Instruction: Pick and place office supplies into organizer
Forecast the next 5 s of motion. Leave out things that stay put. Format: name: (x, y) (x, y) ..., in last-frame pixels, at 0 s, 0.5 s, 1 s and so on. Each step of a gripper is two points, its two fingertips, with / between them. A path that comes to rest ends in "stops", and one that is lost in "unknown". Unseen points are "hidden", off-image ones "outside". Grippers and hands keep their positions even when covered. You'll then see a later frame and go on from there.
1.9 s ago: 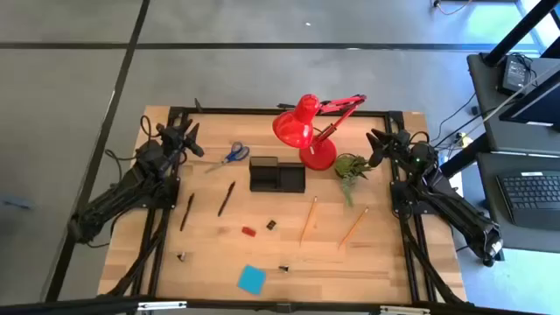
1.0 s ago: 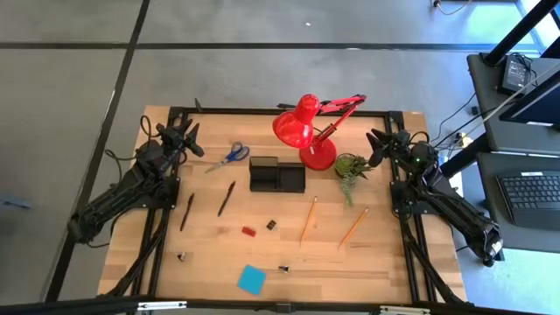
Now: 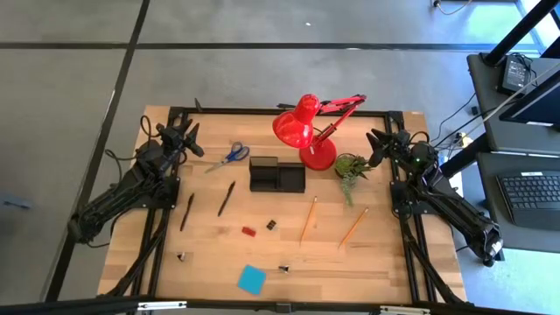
robot's left gripper: (193, 121)/(199, 124) (193, 121)/(199, 124) (193, 121)/(199, 124) (193, 121)/(199, 124) (193, 121)/(199, 124) (193, 121)/(199, 124) (193, 121)/(199, 124) (207, 131)/(211, 136) (221, 140)/(224, 146) (234, 141)/(237, 149) (233, 138)/(238, 146)

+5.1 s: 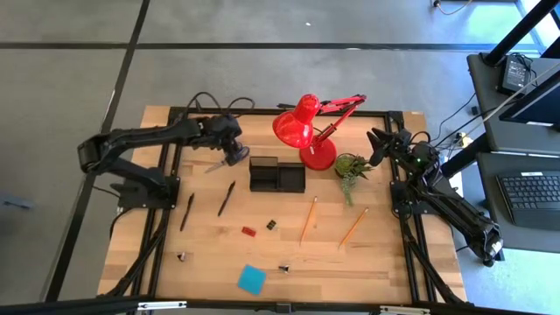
blue-handled scissors: (230, 156) (230, 156) (230, 156) (230, 156) (230, 157) (230, 157) (229, 155) (226, 147) (242, 132) (250, 132) (250, 143)
robot's left gripper: (233, 139)/(238, 147) (231, 147)/(236, 154) (236, 146)/(240, 153) (237, 146)/(241, 153) (236, 151)/(241, 158) (237, 152)/(240, 157) (238, 150)/(240, 154) (235, 137)/(237, 141) (249, 123)/(251, 127) (252, 129)/(252, 134) (252, 143)/(251, 148)

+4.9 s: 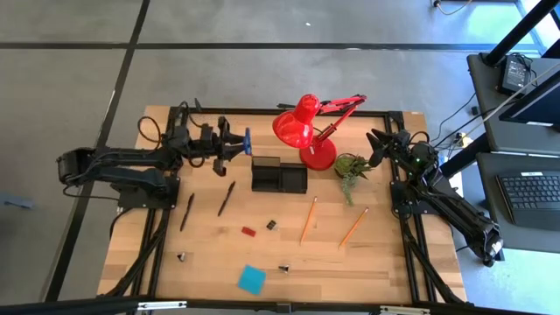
blue-handled scissors: (248, 142) (258, 146) (270, 150) (275, 153) (275, 154) (276, 159) stops
robot's left gripper: (249, 140)/(249, 145) (261, 145)/(261, 149) (275, 148)/(275, 152) (279, 151)/(280, 155) (278, 150)/(279, 155) (277, 148)/(279, 155) (262, 153)/(262, 160) (244, 170)/(245, 176) (231, 179)/(234, 184) (230, 182)/(234, 187) (230, 184)/(234, 188)

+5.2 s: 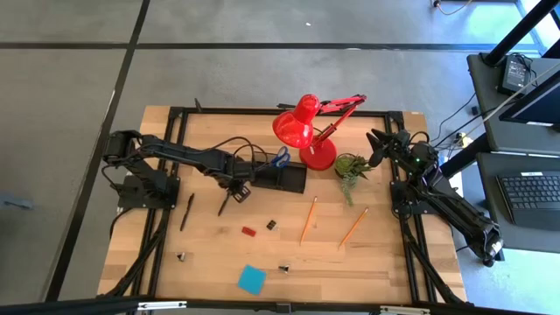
black pen: (227, 199) (227, 199) (227, 199) (224, 196) (224, 196) (241, 182) (255, 167) (261, 160) (266, 156) (267, 161) (266, 163)
robot's left gripper: (231, 183)/(235, 188) (229, 184)/(233, 189) (228, 186)/(233, 191) (231, 188)/(232, 189) (237, 192)/(237, 193) (251, 180)/(251, 182) (267, 163)/(266, 165) (269, 151)/(268, 153) (271, 152)/(271, 153) (273, 157)/(272, 158) (271, 158)/(271, 160)

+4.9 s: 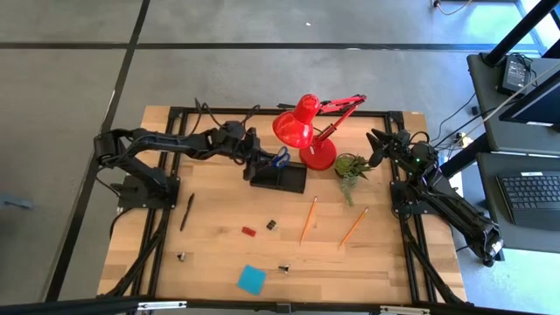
robot's left gripper: (272, 158)/(272, 160) (271, 158)/(271, 161) (269, 154)/(269, 158) (251, 177)/(250, 184) (216, 187)/(220, 193) (194, 194)/(200, 198) (192, 194)/(199, 198) (191, 192)/(196, 197) (189, 196)/(194, 200) (190, 199)/(194, 203) (192, 200)/(195, 202)

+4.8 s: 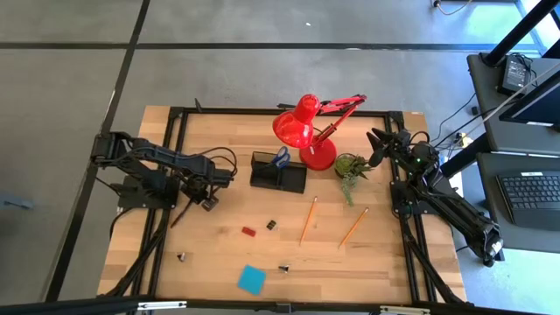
black pen: (183, 212) (182, 211) (181, 209) (216, 188) (215, 183) (231, 164) (248, 157) (265, 152) (269, 155) (267, 159) (265, 163)
robot's left gripper: (191, 200)/(194, 203) (192, 200)/(195, 202) (194, 197)/(195, 199) (229, 180)/(229, 181) (228, 174)/(229, 175) (247, 155)/(247, 156) (261, 148)/(261, 149) (271, 146)/(271, 147) (277, 148)/(277, 149) (272, 155)/(272, 156) (270, 160)/(271, 161)

